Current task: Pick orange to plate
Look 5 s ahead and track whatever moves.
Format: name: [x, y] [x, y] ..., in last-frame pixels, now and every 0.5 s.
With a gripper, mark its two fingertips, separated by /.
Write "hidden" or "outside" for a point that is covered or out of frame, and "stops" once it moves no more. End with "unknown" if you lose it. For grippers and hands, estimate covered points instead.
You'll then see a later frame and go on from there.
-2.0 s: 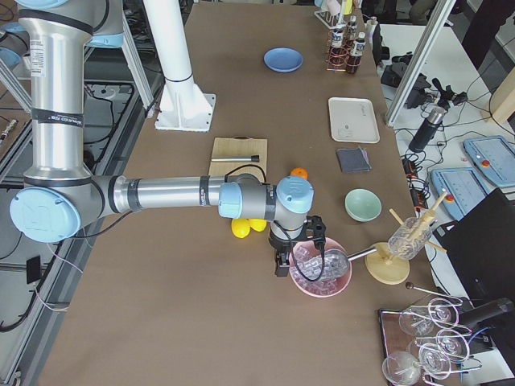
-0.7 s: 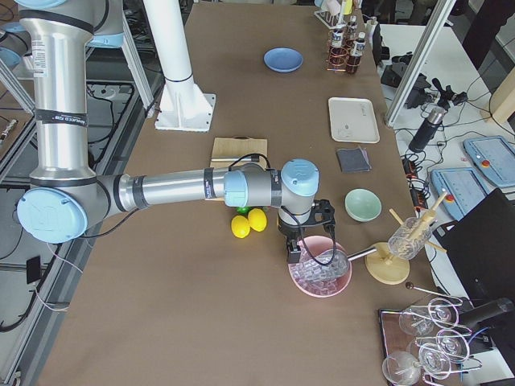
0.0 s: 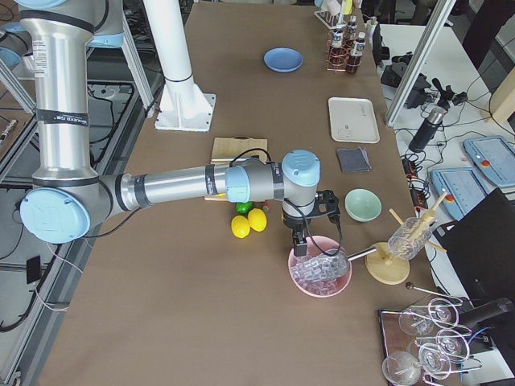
blue plate: [283, 60] [283, 60] [283, 60] [283, 60] [285, 60] [288, 60] [293, 71] [295, 87] [289, 100] [282, 113] [281, 116]
robot's left gripper: outside [301, 9]/[297, 14] [292, 32]/[290, 37] [285, 45]/[283, 49] [282, 50]/[281, 52] [283, 51]/[283, 51] [291, 59]/[291, 59] [287, 87]/[287, 87] [278, 101]/[278, 101] [283, 95]/[283, 98] [297, 59]/[297, 64]
robot's right gripper: [292, 226]/[298, 252] [302, 207]/[303, 231] [303, 195]/[303, 218] [302, 193]/[303, 216] [303, 192]/[303, 215] [303, 191]/[304, 213] [303, 191]/[304, 213] [304, 191]/[304, 213] [304, 191]/[305, 213] [306, 186]/[308, 208] [313, 174]/[314, 193]

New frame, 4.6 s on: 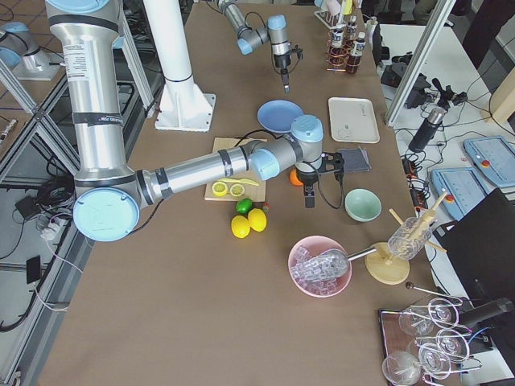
orange fruit: [299, 176] [299, 176] [299, 176] [299, 176] [299, 172] [299, 154] [299, 135] [295, 122] [287, 117] hidden hidden
robot's left gripper: [286, 89]/[287, 92] [302, 48]/[302, 53] [309, 13]/[306, 20] [302, 8]/[299, 13] [301, 8]/[298, 13] [302, 8]/[298, 12] [302, 8]/[298, 12] [300, 8]/[296, 12] [298, 8]/[294, 13] [295, 6]/[293, 12] outside/[287, 6]
robot's right gripper: [308, 184]/[310, 206] [314, 170]/[314, 188] [312, 161]/[311, 178] [306, 165]/[305, 181] [302, 168]/[301, 184] [300, 170]/[298, 184] [301, 142]/[298, 153] [296, 115]/[291, 123] [287, 113]/[282, 121] [288, 102]/[283, 113] [311, 105]/[307, 118]

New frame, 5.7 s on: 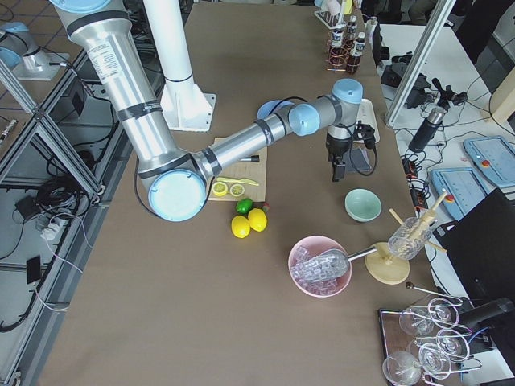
robot's right gripper: [330, 163]/[335, 182] [307, 233]/[316, 258] [274, 266]/[276, 295] [266, 270]/[266, 299] [266, 269]/[266, 298] [267, 266]/[267, 295] [267, 265]/[267, 294] stops

